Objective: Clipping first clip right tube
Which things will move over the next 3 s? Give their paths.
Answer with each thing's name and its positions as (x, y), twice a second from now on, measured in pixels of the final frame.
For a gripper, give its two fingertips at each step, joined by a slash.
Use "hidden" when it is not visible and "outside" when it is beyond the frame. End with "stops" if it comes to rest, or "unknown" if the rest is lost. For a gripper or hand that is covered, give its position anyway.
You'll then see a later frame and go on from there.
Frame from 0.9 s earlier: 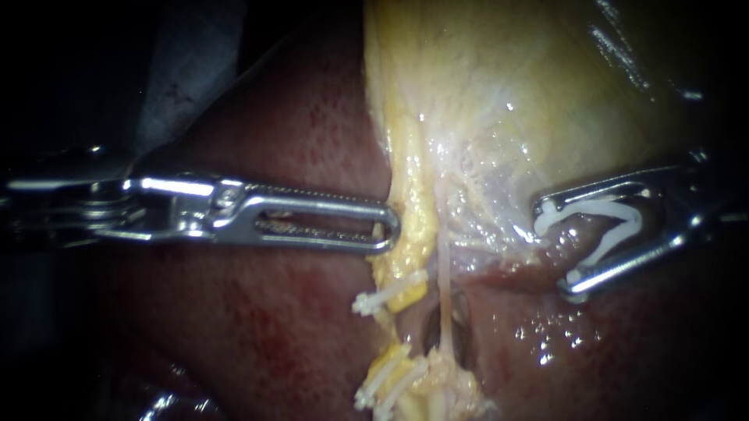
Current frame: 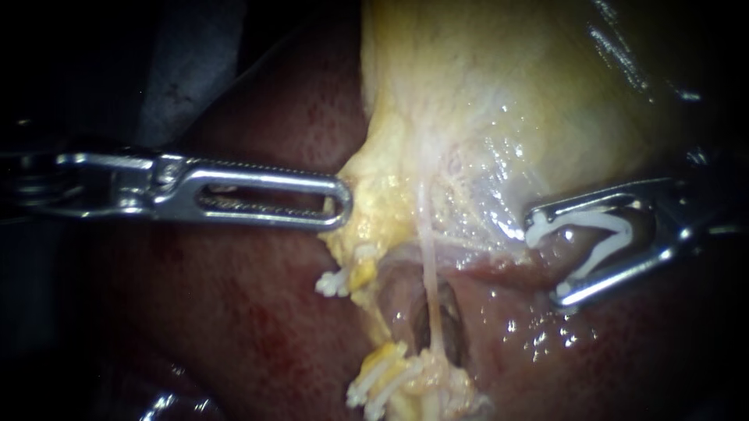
white surgical clip: (586, 246) (532, 288) (500, 320) (479, 323) (459, 326) (451, 324) (442, 325)
right gripper: (528, 218)/(556, 303) (477, 261)/(494, 345) (449, 297)/(465, 372) (431, 299)/(446, 371) (414, 302)/(427, 373) (408, 306)/(416, 367) (400, 330)/(400, 347)

